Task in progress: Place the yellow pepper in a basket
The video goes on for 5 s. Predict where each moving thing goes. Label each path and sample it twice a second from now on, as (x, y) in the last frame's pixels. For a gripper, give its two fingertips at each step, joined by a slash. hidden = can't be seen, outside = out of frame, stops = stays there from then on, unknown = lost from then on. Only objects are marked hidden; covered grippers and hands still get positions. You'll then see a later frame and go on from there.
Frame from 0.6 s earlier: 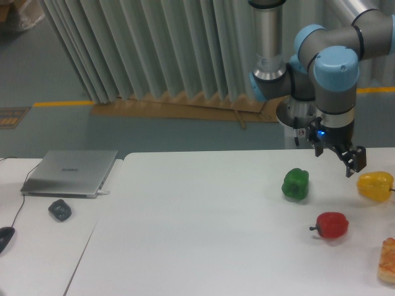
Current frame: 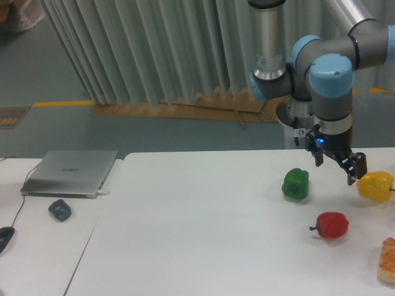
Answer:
gripper: (359, 181)/(328, 165) (361, 179)/(331, 163) (363, 178)/(332, 162) (371, 174)/(337, 161) outside/(371, 180) outside/(382, 164) outside (391, 205)/(386, 176) (394, 198)/(393, 168) (392, 195)/(392, 165) (389, 197)/(390, 167)

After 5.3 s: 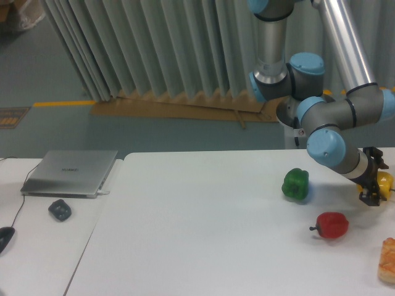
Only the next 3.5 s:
yellow bell pepper: (375, 186) (384, 180) (392, 174) hidden hidden hidden hidden hidden
gripper: (391, 196)/(392, 166) outside outside outside outside outside outside outside/(382, 154)

